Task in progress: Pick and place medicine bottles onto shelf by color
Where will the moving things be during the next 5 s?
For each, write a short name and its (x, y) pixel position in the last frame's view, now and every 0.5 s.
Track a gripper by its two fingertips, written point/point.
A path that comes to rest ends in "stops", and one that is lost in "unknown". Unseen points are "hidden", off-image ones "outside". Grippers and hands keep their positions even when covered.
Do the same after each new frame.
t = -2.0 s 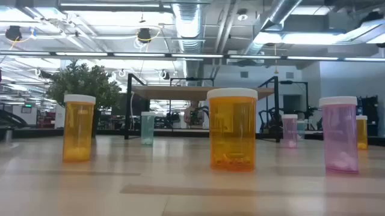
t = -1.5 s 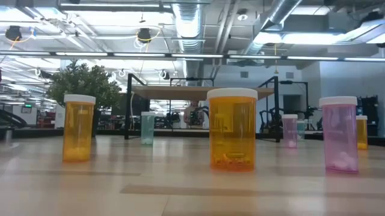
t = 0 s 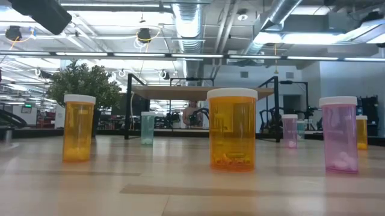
robot's right gripper: outside outside outside outside (289, 11)/(290, 12) (286, 48)/(288, 48) (299, 79)/(301, 79) (295, 96)/(302, 97) (290, 110)/(304, 111) (289, 119)/(303, 119) (289, 119)/(302, 122)

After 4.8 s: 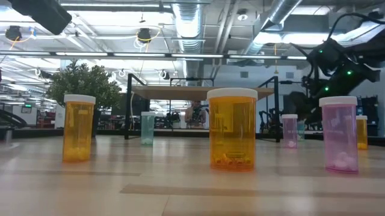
teal pill bottle: (300, 130) (300, 130) (300, 130) (295, 125) (283, 113) (266, 97) (249, 82) (245, 80) stops
robot's right gripper: (291, 122)/(305, 124) (292, 122)/(305, 124) (292, 127)/(304, 129) (294, 125)/(300, 126) (284, 97)/(290, 98) (266, 56)/(271, 58) (243, 69)/(248, 71) (240, 84)/(245, 85) (239, 82)/(247, 84) (250, 58)/(257, 62) (261, 43)/(262, 52)

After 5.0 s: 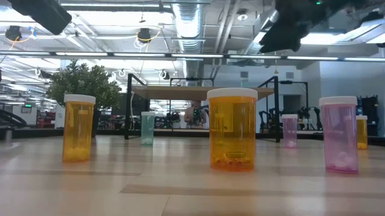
robot's left gripper: (65, 26)/(65, 26) (65, 26)/(65, 26) (72, 31)/(72, 31) (86, 32)/(86, 32) outside outside outside (110, 61)/(112, 52) (85, 96)/(87, 90) (81, 114)/(82, 113) (83, 119)/(85, 120)
robot's right gripper: (261, 43)/(262, 52) (280, 17)/(271, 33) (263, 33)/(257, 46) (280, 6)/(270, 21) outside outside outside stops

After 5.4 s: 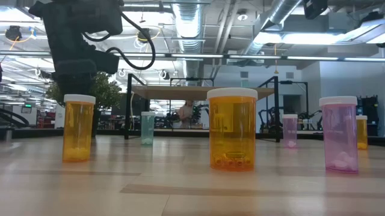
pink pill bottle: (82, 128) (114, 92) (167, 28) (169, 62) (165, 76) (166, 79) stops
robot's left gripper: (85, 119)/(85, 120) (116, 82)/(117, 80) (163, 26)/(166, 24) (166, 60)/(168, 59) (163, 74)/(166, 74) (163, 78)/(166, 77) (161, 82)/(164, 81) (157, 81)/(162, 81) (154, 39)/(159, 34) outside outside

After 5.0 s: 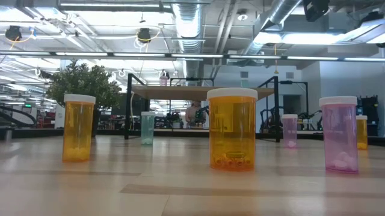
orange pill bottle: hidden hidden hidden hidden hidden hidden (115, 99) (161, 132) stops
robot's left gripper: outside (19, 48)/outside outside outside outside outside (136, 26)/(137, 21) (142, 52)/(144, 49) (150, 96)/(159, 96) (157, 113)/(168, 113) (157, 119)/(167, 121)

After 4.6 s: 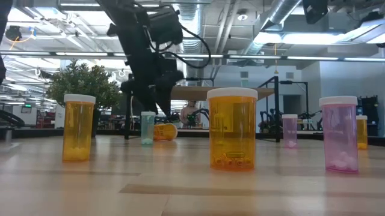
orange pill bottle: (162, 132) (161, 132) (162, 132) (162, 132) (162, 132) (167, 132) (171, 132) (182, 114) (192, 63) hidden hidden
robot's left gripper: (157, 117)/(167, 118) (156, 117)/(167, 120) (164, 97)/(177, 98) (161, 118)/(172, 120) (155, 121)/(171, 124) (156, 136)/(171, 140) (159, 136)/(169, 139) (168, 122)/(178, 126) (177, 73)/(185, 75) (207, 9)/outside outside

